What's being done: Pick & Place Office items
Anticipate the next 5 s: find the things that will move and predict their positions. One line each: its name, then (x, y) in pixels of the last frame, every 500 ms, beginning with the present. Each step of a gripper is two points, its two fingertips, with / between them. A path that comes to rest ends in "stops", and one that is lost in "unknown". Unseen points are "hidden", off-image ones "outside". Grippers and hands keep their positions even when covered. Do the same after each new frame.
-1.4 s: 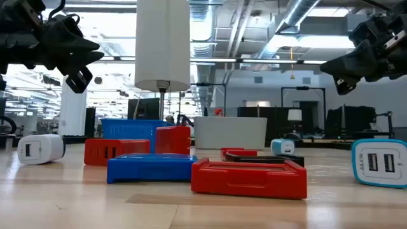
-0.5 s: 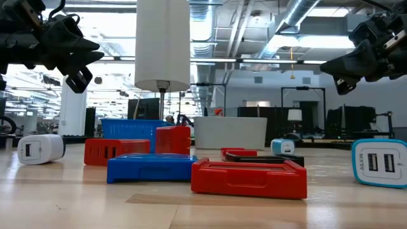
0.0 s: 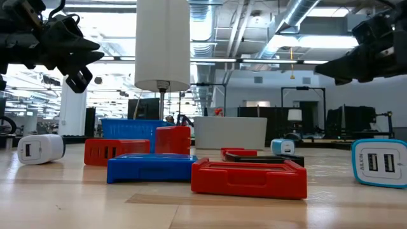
robot's left gripper: (104, 55)/(100, 49) (113, 25)/(111, 18) (107, 6)/outside (118, 20)/(116, 13) (127, 42)/(126, 37) (119, 0)/outside outside outside outside stops
robot's right gripper: (316, 71)/(316, 71) (315, 35)/(315, 35) outside (330, 2)/(330, 2) (329, 5)/(329, 5) outside outside outside (278, 13)/(298, 25) (257, 90)/(284, 93) (258, 122)/(285, 119)

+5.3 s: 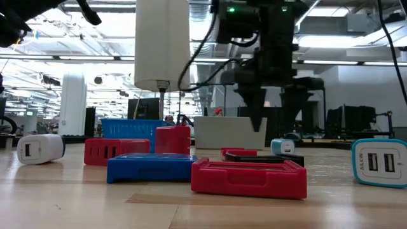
light blue and white USB charger: (282, 147) (282, 147) (282, 147) (282, 147) (282, 147) (282, 147) (274, 128) (253, 81) (232, 34) hidden hidden
robot's right gripper: (259, 133)/(286, 132) (270, 138)/(297, 139) (269, 143)/(294, 144) (274, 151)/(299, 152) (271, 150)/(296, 152) (274, 150)/(285, 151) (275, 148)/(286, 150) (252, 69)/(261, 76) (229, 29)/(234, 37) (231, 81)/(239, 85) (233, 109)/(242, 110)

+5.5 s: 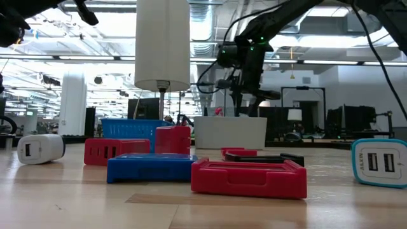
robot's right gripper: (237, 117)/(245, 119) (238, 117)/(246, 119) (239, 122)/(247, 124) (232, 121)/(243, 123) (226, 96)/(236, 100) (272, 54)/(284, 58) (341, 29)/(366, 32) outside outside outside outside

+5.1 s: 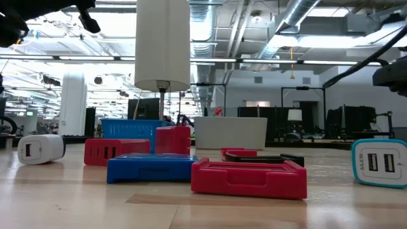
pink and white USB charger: hidden hidden hidden hidden hidden (320, 90) (249, 79) (234, 89) (234, 106) (237, 116) (238, 116)
robot's right gripper: outside outside outside outside outside (303, 80)/(315, 87) (241, 72)/(247, 80) (229, 88)/(236, 92) (228, 100)/(236, 103) (232, 112)/(240, 115) (234, 113)/(242, 115)

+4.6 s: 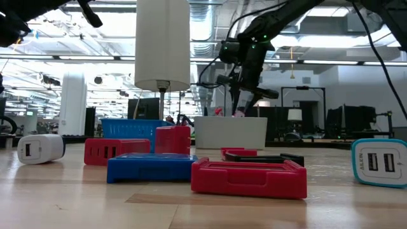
robot's right gripper: (233, 113)/(241, 115) (233, 112)/(241, 115) (228, 111)/(238, 114) (226, 108)/(237, 111) (243, 74)/(252, 78) (287, 55)/(298, 61) (358, 46)/(397, 54) (322, 90)/(372, 111) (383, 15)/(347, 52) outside/(357, 80) (382, 130)/(333, 128)

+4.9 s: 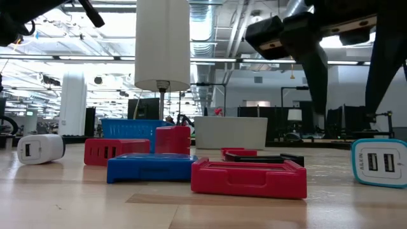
teal and white AILKIN USB charger: (380, 163) (382, 162) (390, 159) (399, 155) (403, 154) (403, 154) (403, 154) (403, 154) (403, 154) (399, 151) (344, 120)
robot's right gripper: (375, 126)/(328, 124) outside/(373, 156) (381, 170)/(335, 163) (343, 148)/(333, 148) (353, 125)/(376, 128) (405, 68)/outside (394, 83)/(399, 96) outside outside outside (335, 122)/(340, 128)

